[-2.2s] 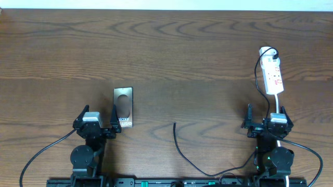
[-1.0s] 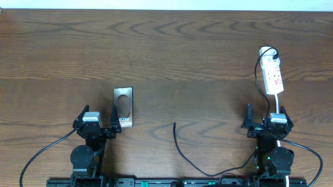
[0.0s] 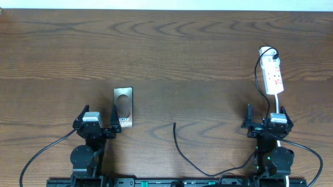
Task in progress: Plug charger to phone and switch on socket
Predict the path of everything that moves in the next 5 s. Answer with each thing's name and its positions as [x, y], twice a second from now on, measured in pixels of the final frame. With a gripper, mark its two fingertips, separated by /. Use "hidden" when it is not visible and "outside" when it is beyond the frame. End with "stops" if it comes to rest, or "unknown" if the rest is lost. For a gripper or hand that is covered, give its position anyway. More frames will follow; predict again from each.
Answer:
robot's left gripper: [89, 106]/[114, 106] [89, 106]/[114, 106] [89, 106]/[114, 106] [89, 106]/[114, 106] [88, 105]/[114, 105] [88, 86]/[115, 87] [102, 80]/[126, 81] [110, 83]/[132, 85] [110, 82]/[132, 85] [107, 94]/[132, 97] [107, 102]/[131, 102]

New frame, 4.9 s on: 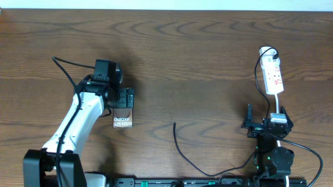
robot's left gripper: [107, 100]/[131, 100] [109, 103]/[132, 102] [111, 102]/[134, 102] [113, 103]/[136, 102] [113, 104]/[135, 104] [111, 104]/[134, 104] [111, 105]/[134, 105] [111, 106]/[134, 105] stops

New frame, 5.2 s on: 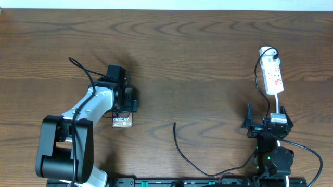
Galaxy smartphone: [123, 108] [122, 108] [121, 108] [121, 108] [121, 108] [121, 108] [121, 108] [121, 98] [143, 96] [152, 90] [161, 83]
robot's left gripper: [112, 108]/[133, 108] [112, 108]/[132, 108] [113, 108]/[132, 108] [113, 108]/[132, 108] [113, 108]/[131, 108] [113, 108]/[131, 108] [113, 108]/[131, 107] [114, 98]/[132, 97] [138, 97]/[153, 94] [157, 87]/[167, 77] [164, 86]/[169, 68]

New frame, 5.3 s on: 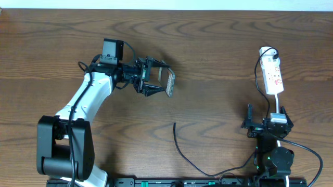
Galaxy smartphone: [166, 79] [168, 79] [169, 78] [169, 78] [169, 78] [169, 78] [169, 78] [169, 77] [169, 73] [164, 72] [155, 80]
robot's left gripper: [165, 87]/[169, 67] [167, 85]/[170, 65] [168, 86]/[171, 65] [168, 86]/[171, 65] [168, 86]/[171, 65] [168, 86]/[171, 65] [168, 86]/[171, 65] [168, 86]/[171, 65] [167, 81]/[171, 62] [158, 80]/[167, 68] [149, 84]/[160, 73]

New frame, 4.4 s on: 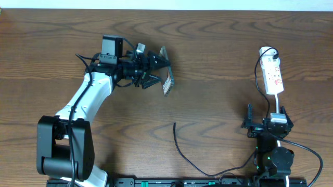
Galaxy smartphone: [166, 71] [155, 79] [155, 80] [154, 81] [152, 82] [146, 86] [142, 89] [144, 90] [148, 91] stops
robot's left gripper: [161, 77]/[169, 65] [149, 84]/[161, 73] [148, 85]/[160, 74] [149, 86]/[161, 74] [148, 87]/[157, 72] [144, 94]/[149, 76] [141, 98]/[144, 79] [143, 98]/[146, 80] [149, 100]/[151, 82] stops
robot's right gripper: [250, 105]/[280, 107] [250, 105]/[280, 107] [250, 105]/[280, 107] [247, 98]/[278, 96] [219, 67]/[238, 64] [190, 69]/[199, 73] [162, 80]/[172, 80] [148, 87]/[162, 89] [147, 90]/[157, 91] [153, 89]/[155, 89] [155, 89]/[155, 89]

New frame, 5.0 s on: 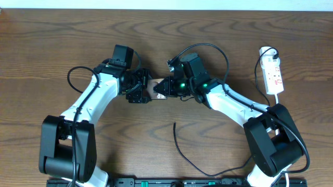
Galaxy smartphone: [148, 89] [158, 82] [170, 73] [176, 57] [170, 43] [160, 46] [150, 47] [148, 46] [146, 46] [145, 45] [134, 44]
robot's left gripper: [151, 99]/[152, 80] [154, 96]/[156, 76] [159, 89]/[164, 66] [161, 75]/[167, 54] [155, 68]/[161, 47] [152, 56]/[158, 36] [146, 49]/[151, 28] [144, 46]/[148, 28] [145, 40]/[146, 35] [144, 38]/[144, 37] [131, 36]/[131, 35]
robot's right gripper: [155, 89]/[155, 89] [160, 85]/[160, 85] [174, 75]/[174, 75] [186, 53]/[186, 53] [184, 44]/[184, 45] [166, 47]/[166, 47] [154, 49]/[154, 49] [153, 49]/[153, 49] [152, 49]/[152, 49] [152, 49]/[152, 49] [157, 36]/[155, 59]

